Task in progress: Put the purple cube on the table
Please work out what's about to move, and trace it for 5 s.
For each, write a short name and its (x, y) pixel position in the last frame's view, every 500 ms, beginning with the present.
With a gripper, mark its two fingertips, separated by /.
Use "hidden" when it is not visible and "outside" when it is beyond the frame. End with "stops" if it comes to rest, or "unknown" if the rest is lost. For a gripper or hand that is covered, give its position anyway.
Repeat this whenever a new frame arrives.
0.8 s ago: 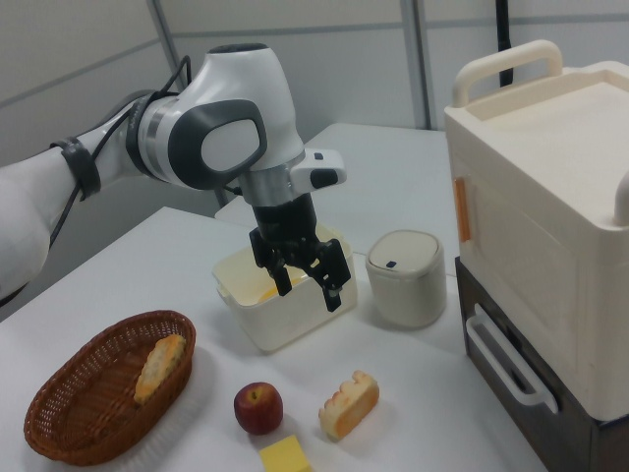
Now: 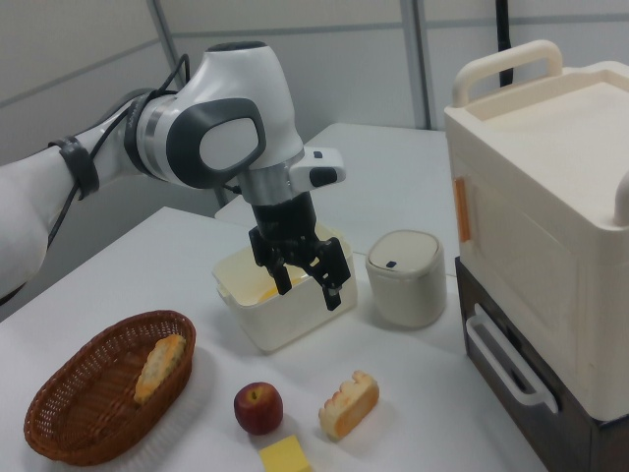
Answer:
gripper: (334, 308)/(289, 293) (334, 307)/(289, 293) (332, 306)/(285, 292) (363, 367)/(309, 342) (413, 467)/(346, 429) outside outside outside outside outside outside

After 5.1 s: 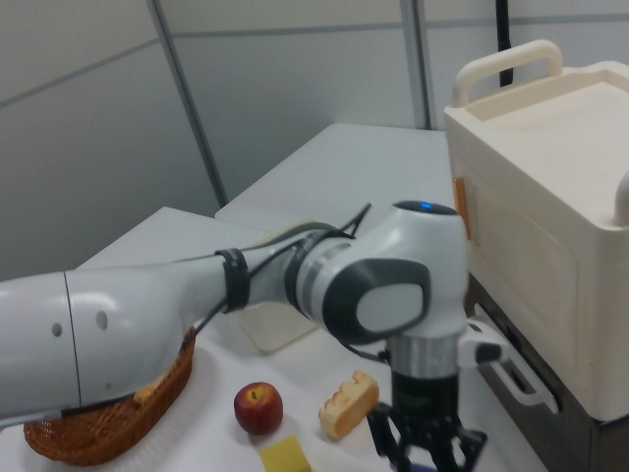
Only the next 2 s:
purple cube: (422, 470) (385, 459) (351, 447) stops
gripper: outside (380, 442)/(349, 430) (358, 382)/(305, 369) (338, 335)/(284, 326) (321, 325)/(273, 312)

